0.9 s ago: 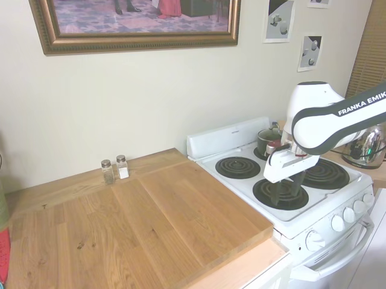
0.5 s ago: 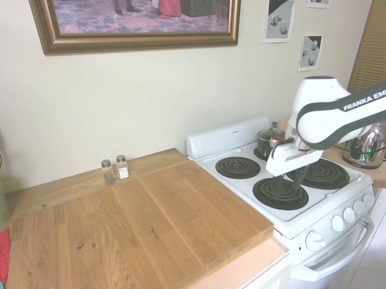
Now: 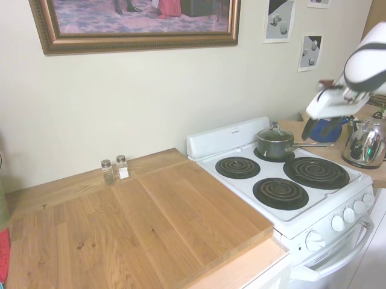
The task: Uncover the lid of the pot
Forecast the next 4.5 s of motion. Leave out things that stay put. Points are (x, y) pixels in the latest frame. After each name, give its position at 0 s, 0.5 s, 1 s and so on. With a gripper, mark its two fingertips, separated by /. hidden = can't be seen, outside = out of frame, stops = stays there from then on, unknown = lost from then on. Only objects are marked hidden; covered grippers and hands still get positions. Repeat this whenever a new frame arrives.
glass pot lid: (275, 134) (275, 134) (275, 134) (275, 134) (275, 134) (275, 133) (270, 130) (241, 148) (209, 170) (193, 177)
robot gripper: (303, 140)/(321, 137) (286, 130)/(302, 127) (273, 126)/(288, 123) (269, 127)/(280, 125) (272, 128)/(278, 127) (275, 128)/(278, 127) (269, 124)/(272, 122) (238, 139)/(241, 138) (207, 161)/(210, 160) (195, 169)/(199, 167)

